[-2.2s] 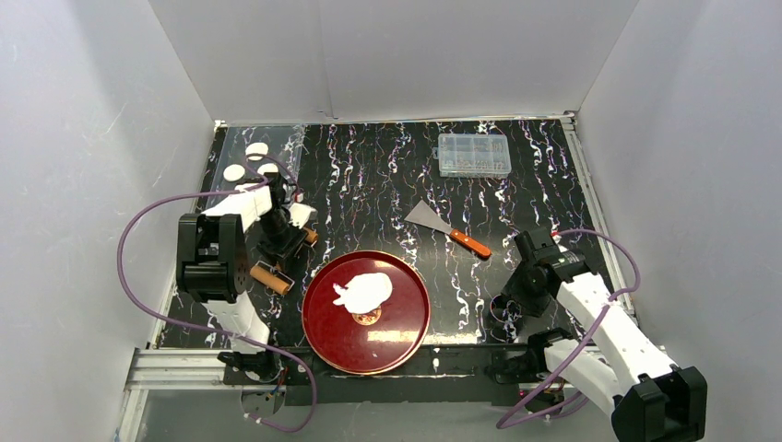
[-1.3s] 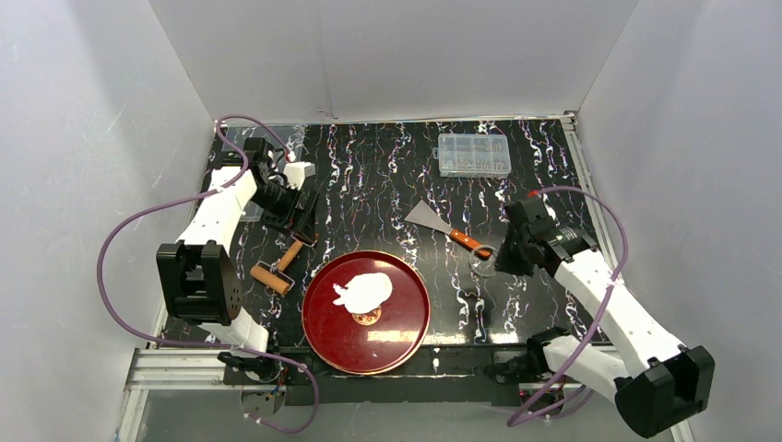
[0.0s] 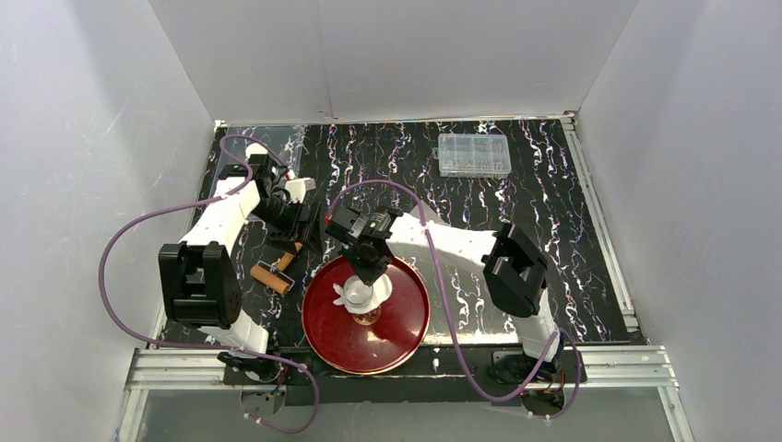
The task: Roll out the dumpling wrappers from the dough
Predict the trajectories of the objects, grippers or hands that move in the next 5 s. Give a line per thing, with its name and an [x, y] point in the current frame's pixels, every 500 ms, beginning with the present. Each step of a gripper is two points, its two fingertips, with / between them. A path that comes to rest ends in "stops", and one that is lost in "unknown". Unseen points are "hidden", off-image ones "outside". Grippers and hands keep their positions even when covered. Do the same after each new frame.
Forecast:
left gripper: [320, 250]/[301, 243] [320, 250]/[301, 243] [320, 250]/[301, 243] [319, 248]/[299, 242] [333, 271]/[317, 271] [347, 292]/[336, 294] [351, 297]/[342, 299] stops
right gripper: [363, 281]/[370, 283] [368, 287]/[375, 289] [368, 288]/[375, 290] [368, 288]/[375, 291] [368, 288]/[375, 291] [368, 288]/[375, 291] [369, 290]/[376, 292] stops

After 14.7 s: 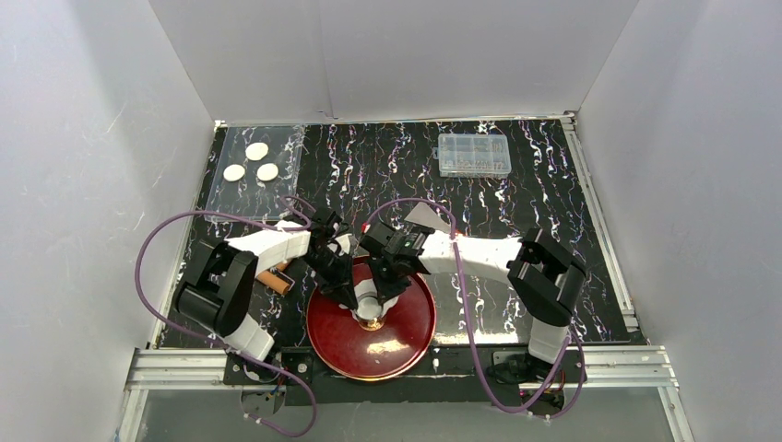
metal ring cutter: [369, 305] [368, 305] [370, 303] [370, 303] [370, 302] [370, 301] [369, 298] [376, 283] [385, 273] [402, 273] [434, 259]
left gripper: [358, 304]/[351, 306] [357, 304]/[349, 305] [359, 301]/[352, 303] [359, 301]/[351, 304] [358, 299]/[350, 302] [357, 299]/[349, 301] [356, 293]/[347, 296] [363, 278]/[352, 278] [374, 266]/[361, 265] [378, 252]/[360, 250] [369, 233]/[345, 229]
right gripper: [378, 297]/[385, 299] [377, 298]/[384, 300] [379, 295]/[386, 297] [379, 296]/[386, 298] [378, 293]/[385, 295] [377, 293]/[385, 295] [377, 288]/[384, 291] [384, 275]/[391, 277] [395, 269]/[402, 271] [414, 267]/[421, 270] [446, 256]/[453, 259]

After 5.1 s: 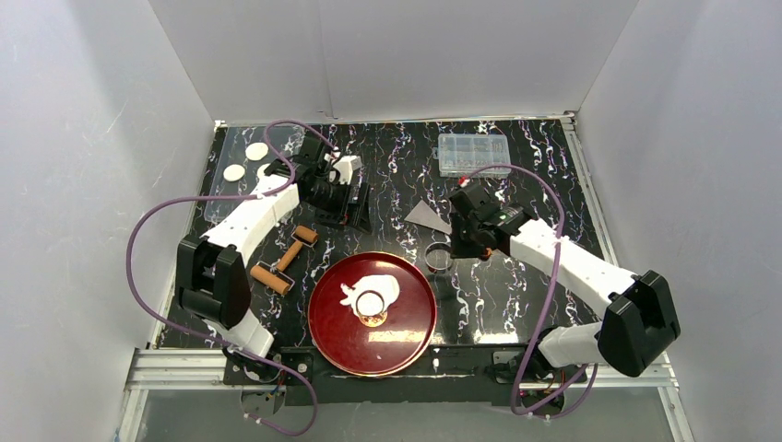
metal scraper with orange handle: [446, 228] [446, 228] [446, 228] [447, 228] [457, 223] [453, 221] [417, 224] [375, 234] [361, 246] [363, 265] [363, 276]
left gripper: [368, 230]/[343, 226] [367, 232]/[342, 227] [367, 234]/[341, 229] [365, 236]/[340, 231] [364, 235]/[338, 230] [363, 249]/[335, 239] [366, 253]/[344, 249] [376, 251]/[362, 255] [379, 252]/[367, 261] [387, 267]/[370, 274] [392, 278]/[371, 281]
right gripper: [451, 254]/[458, 258] [456, 252]/[465, 250] [461, 249]/[473, 243] [463, 243]/[476, 236] [464, 239]/[474, 234] [463, 244]/[473, 240] [432, 256]/[443, 251] [396, 272]/[407, 266] [380, 275]/[392, 271] [405, 278]/[437, 283] [409, 278]/[440, 284]

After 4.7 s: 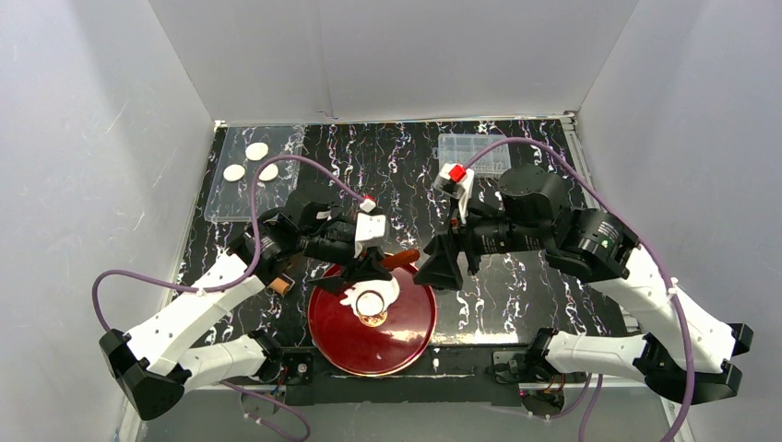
round red tray: [371, 314] [371, 314] [371, 314] [371, 314] [371, 314] [370, 313] [367, 313] [368, 303] [369, 287] stops
flattened white dough: [370, 294] [370, 294] [370, 294] [370, 294] [370, 294] [368, 294] [366, 293] [363, 284] [360, 270] stops
metal scraper with orange handle: [364, 271] [362, 279] [359, 286] [381, 291] [405, 296] [407, 301] [405, 305] [403, 302] [400, 294] [400, 287] [402, 282]
left gripper: [391, 274]/[371, 278] [392, 279]/[371, 282] [393, 285]/[370, 287] [377, 274]/[356, 278] [358, 262]/[339, 268] [338, 274]/[323, 280] [319, 291]/[307, 296] [312, 295]/[302, 300] [314, 292]/[304, 297] stops
right gripper: [417, 280]/[456, 288] [405, 278]/[432, 282] [393, 276]/[409, 275] [405, 278]/[417, 279] [419, 279]/[427, 284] [416, 283]/[424, 287] [410, 287]/[419, 291] [407, 285]/[416, 289] [406, 281]/[415, 285] [407, 276]/[416, 279] [410, 269]/[418, 273]

